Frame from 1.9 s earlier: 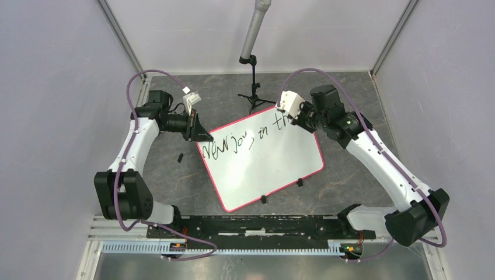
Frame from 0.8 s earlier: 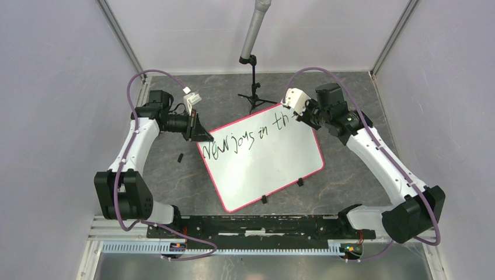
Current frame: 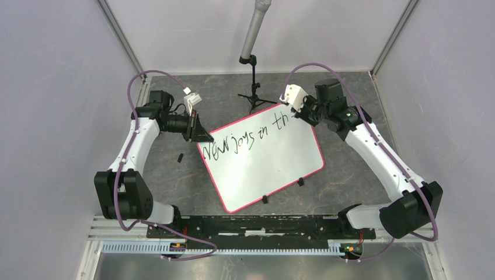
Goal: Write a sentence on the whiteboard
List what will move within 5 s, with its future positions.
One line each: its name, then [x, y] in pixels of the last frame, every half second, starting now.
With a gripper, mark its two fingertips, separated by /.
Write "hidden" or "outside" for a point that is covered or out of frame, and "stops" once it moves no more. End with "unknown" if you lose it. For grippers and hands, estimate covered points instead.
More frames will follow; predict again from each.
white marker pen: [302, 117] [302, 124] [305, 123] [283, 136] [262, 161] [250, 180] [245, 185] [243, 188] [244, 194] [244, 191] [245, 189]
robot's right gripper: [300, 113]/[301, 112] [301, 121]/[302, 120] [307, 121]/[308, 119] [285, 129]/[286, 128] [261, 155]/[261, 154] [245, 182]/[245, 180] [243, 179]/[243, 177] [243, 177]/[243, 176] [245, 185]/[245, 184] [243, 174]/[243, 172] [247, 179]/[247, 177]

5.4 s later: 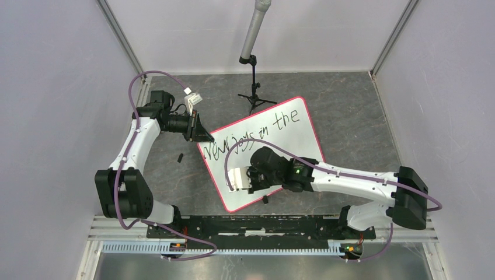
white marker pen: [246, 187] [248, 187] [250, 187] [253, 180] [251, 177] [251, 182] [253, 180] [255, 179] [257, 182] [260, 171] [257, 167]
robot's right gripper: [248, 179]/[248, 177] [248, 171]/[247, 170] [252, 181]/[252, 179] [256, 172]/[256, 171] [253, 169]/[253, 168] [253, 177]/[253, 175] [257, 174]/[257, 172] [257, 170]/[257, 169] [260, 177]/[260, 175] [262, 166]/[263, 164] [257, 160]/[257, 158]

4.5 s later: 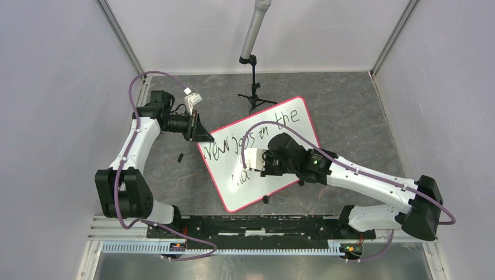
white marker pen: [260, 170] [257, 166] [259, 184] [261, 176] [262, 169] [259, 172] [261, 177] [265, 174] [265, 171] stops
robot's right gripper: [262, 164]/[262, 163] [257, 160]/[257, 159] [261, 180]/[261, 178] [261, 171]/[261, 169] [261, 168]/[261, 166] [260, 172]/[260, 170] [263, 175]/[263, 173] [265, 172]/[265, 170] [265, 169]/[265, 167] [266, 167]/[266, 166] [268, 172]/[268, 171]

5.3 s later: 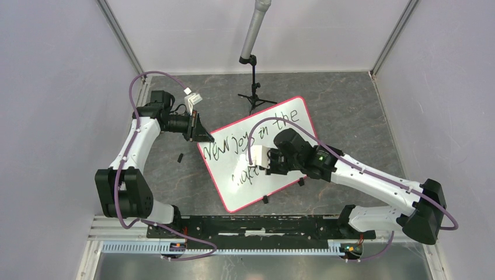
white marker pen: [265, 168] [264, 168] [265, 167] [267, 171] [267, 170] [269, 166] [271, 165] stops
robot's right gripper: [265, 166]/[265, 164] [264, 164]/[265, 163] [266, 163]/[266, 162] [269, 168]/[269, 166] [269, 169]/[269, 167] [270, 164]/[270, 162] [273, 163]/[273, 162] [274, 171]/[274, 170] [279, 161]/[279, 160] [275, 160]/[275, 158] [276, 165]/[276, 164]

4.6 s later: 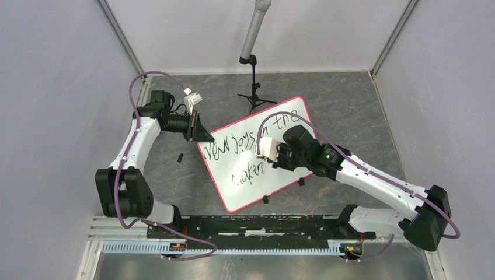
white marker pen: [273, 161] [274, 166] [275, 162] [275, 164] [274, 174] [266, 172] [274, 178] [275, 180] [277, 177] [283, 160] [289, 145]
robot's left gripper: [213, 139]/[214, 140] [213, 139]/[214, 140] [213, 139]/[214, 140] [213, 139]/[214, 140] [213, 139]/[214, 140] [213, 139]/[214, 140] [213, 139]/[214, 140] [213, 139]/[214, 140] [213, 138]/[214, 139] [191, 120]/[200, 123] [167, 143]/[178, 144]
robot's right gripper: [275, 160]/[275, 159] [276, 165]/[276, 164] [279, 160]/[279, 158] [279, 159]/[279, 157] [280, 172]/[280, 170] [273, 174]/[273, 172] [279, 173]/[279, 172] [286, 174]/[286, 173] [283, 170]/[283, 169] [279, 161]/[279, 160] [286, 143]/[286, 141]

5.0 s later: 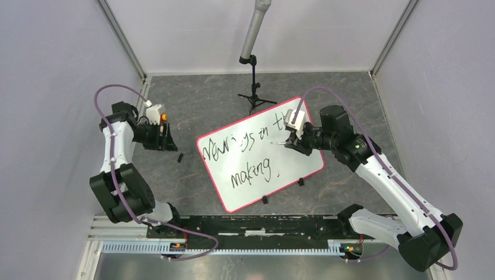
white marker pen: [289, 144] [287, 141] [284, 140] [281, 143] [277, 146] [274, 156] [272, 158] [270, 157] [269, 156] stops
small black marker cap: [180, 158] [180, 158] [186, 154] [197, 147] [207, 141] hidden hidden hidden hidden hidden hidden
robot's left gripper: [167, 148]/[177, 149] [172, 152]/[180, 154] [177, 155]/[180, 156] [173, 143]/[173, 143] [201, 126]/[201, 126] [230, 155]/[230, 155] [237, 159]/[237, 159] [238, 160]/[238, 160] [240, 160]/[240, 160] [243, 161]/[243, 161] [248, 158]/[248, 158]
robot's right gripper: [285, 143]/[285, 142] [283, 140]/[284, 138] [285, 136]/[286, 134] [283, 139]/[283, 137] [275, 140]/[275, 138] [268, 157]/[268, 156] [265, 161]/[265, 160] [264, 155]/[264, 154] [262, 156]/[262, 156] [260, 157]/[260, 157] [258, 155]/[258, 154]

